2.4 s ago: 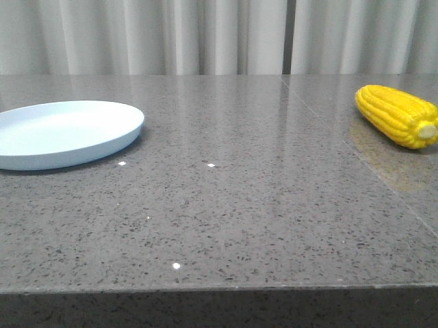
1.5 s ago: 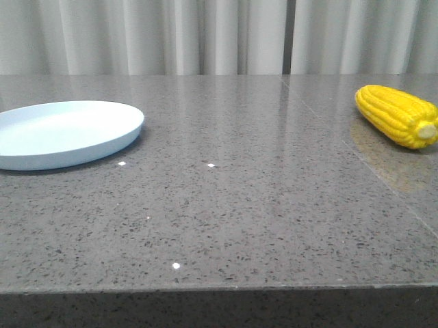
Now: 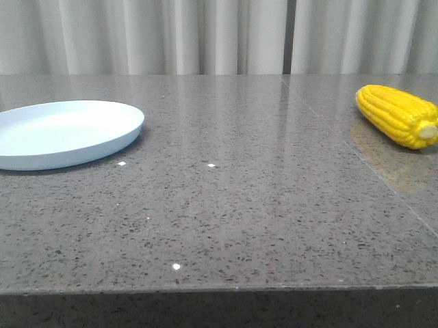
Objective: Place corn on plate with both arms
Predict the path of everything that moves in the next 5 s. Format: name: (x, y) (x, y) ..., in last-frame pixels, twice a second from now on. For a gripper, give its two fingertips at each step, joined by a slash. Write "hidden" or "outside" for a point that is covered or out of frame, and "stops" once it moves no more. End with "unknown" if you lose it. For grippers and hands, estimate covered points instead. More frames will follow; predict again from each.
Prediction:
light blue plate: (57, 135) (57, 135) (57, 135) (76, 126) (107, 112) (138, 97) (178, 127) (187, 138) stops
robot's left gripper: outside outside outside outside outside/(0, 130) (34, 84)/(35, 84) (109, 114)/(110, 114) (45, 54)/(72, 47) outside outside outside

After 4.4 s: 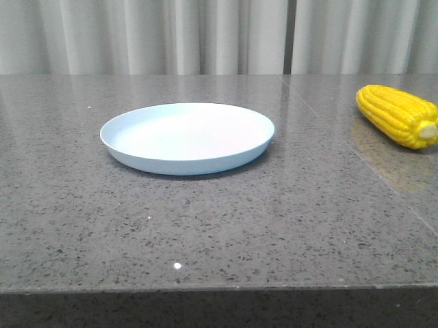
yellow corn cob: (399, 116) (399, 116) (399, 116) (399, 116) (366, 63) (332, 10) (252, 82) (202, 124) (195, 126) stops
robot's right gripper: outside outside outside (381, 88)/(431, 97) (383, 100)/(416, 106) (296, 10)/(333, 17) (185, 101)/(224, 105) (173, 109)/(228, 114) outside/(338, 1) outside outside

